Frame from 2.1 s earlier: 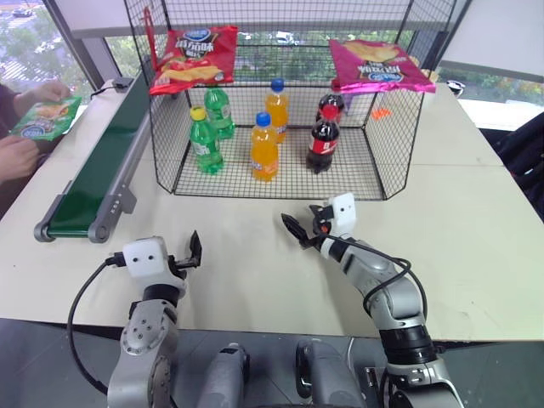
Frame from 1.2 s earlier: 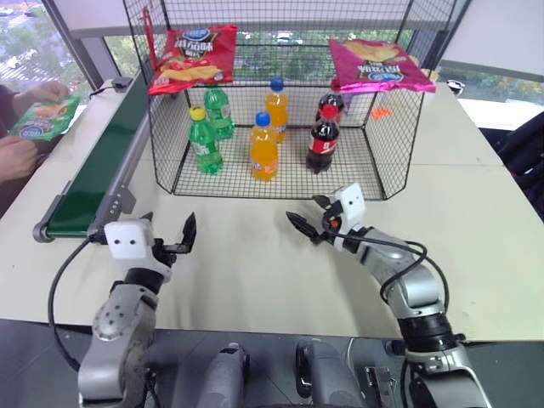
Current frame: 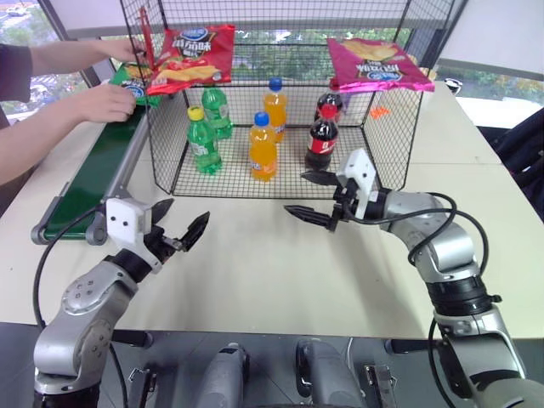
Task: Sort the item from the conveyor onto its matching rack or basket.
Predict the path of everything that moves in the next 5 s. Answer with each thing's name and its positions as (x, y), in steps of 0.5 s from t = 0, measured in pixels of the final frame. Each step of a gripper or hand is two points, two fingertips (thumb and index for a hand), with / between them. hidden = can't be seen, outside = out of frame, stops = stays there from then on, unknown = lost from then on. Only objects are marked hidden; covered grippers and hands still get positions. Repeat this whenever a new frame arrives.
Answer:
green chip bag: (134, 85) (121, 105) (107, 130) (85, 162) (66, 201) (54, 227) (54, 208) (67, 165) (115, 111) (156, 84) (173, 86)
left gripper: (173, 199)/(209, 211) (63, 214)/(111, 218) (2, 240)/(46, 251) (9, 229)/(48, 255) (6, 226)/(45, 251) (17, 236)/(36, 252) (27, 206)/(34, 217) (39, 148)/(46, 161) (84, 107)/(89, 117) (133, 79)/(137, 89) (148, 83)/(151, 93)
right gripper: (284, 207)/(300, 175) (270, 214)/(283, 181) (259, 215)/(271, 181) (257, 211)/(269, 176) (258, 210)/(269, 174) (258, 209)/(271, 173) (258, 205)/(271, 168) (259, 197)/(271, 159) (261, 176)/(278, 137) (246, 151)/(274, 99) (235, 124)/(255, 75)
hand on the left: (128, 90)/(136, 99) (65, 111)/(69, 121) (44, 156)/(47, 160) outside outside outside outside outside outside outside outside
hand on the right: (139, 60)/(148, 54) (100, 78)/(108, 73) (56, 138)/(63, 132) (48, 140)/(56, 134) (49, 138)/(58, 131) (49, 138)/(58, 131) outside outside outside outside outside

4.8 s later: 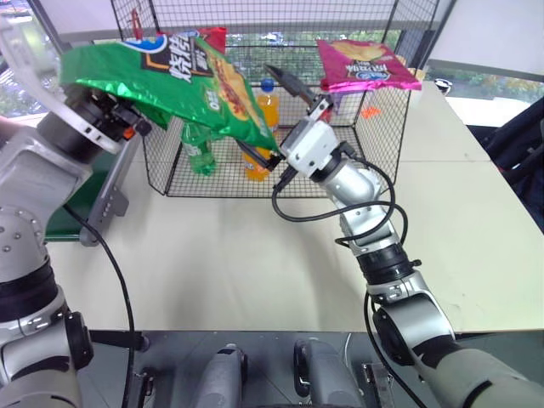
green chip bag: (170, 85) (178, 87) (182, 102) (203, 73) (229, 53) (238, 56) (235, 64) (235, 72) (234, 73) (232, 72) (236, 76)
left gripper: (146, 82)/(150, 92) (150, 85)/(153, 95) (119, 83)/(157, 106) (99, 94)/(140, 106) (107, 103)/(147, 112) (147, 96)/(190, 118) (185, 95)/(221, 137) (214, 128)/(233, 178) (204, 78)/(225, 129) (225, 55)/(241, 100) (234, 82)/(236, 91)
right gripper: (233, 138)/(265, 65) (237, 104)/(241, 88) (235, 100)/(238, 89) (250, 75)/(252, 63) (267, 54)/(269, 42) (270, 57)/(273, 45) (267, 67)/(270, 55) (266, 73)/(268, 61) (264, 75)/(267, 63) (262, 77)/(265, 66) (259, 82)/(262, 71)

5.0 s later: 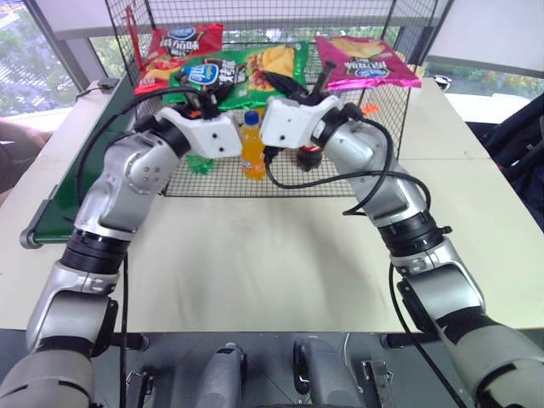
green chip bag: (236, 76) (229, 80) (221, 83) (219, 88) (220, 88) (221, 88) (227, 79) (250, 55) (272, 32) (275, 52) (273, 57)
left gripper: (234, 82)/(236, 91) (214, 81)/(216, 94) (195, 80)/(196, 96) (182, 78)/(186, 100) (163, 62)/(179, 100) (145, 45)/(172, 99) (125, 32)/(172, 100) (101, 43)/(157, 100) (76, 54)/(141, 100) (72, 52)/(139, 99) (67, 51)/(137, 99)
right gripper: (259, 82)/(262, 71) (256, 97)/(263, 66) (252, 112)/(264, 62) (248, 121)/(261, 63) (249, 109)/(256, 70) (250, 97)/(252, 77) (253, 82)/(252, 73) (263, 57)/(264, 47) (274, 32)/(276, 21) (274, 51)/(279, 39) (269, 57)/(274, 44)

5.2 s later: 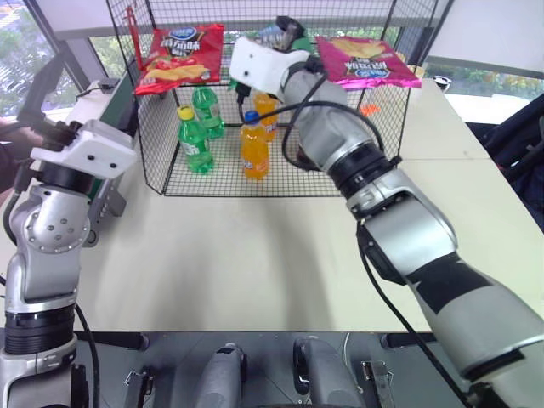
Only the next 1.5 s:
left gripper: (65, 51)/(136, 99) (67, 54)/(139, 100) (70, 58)/(142, 101) (87, 84)/(153, 122)
right gripper: (267, 59)/(272, 46) (267, 76)/(281, 40) (274, 85)/(290, 38) (296, 126)/(310, 76)

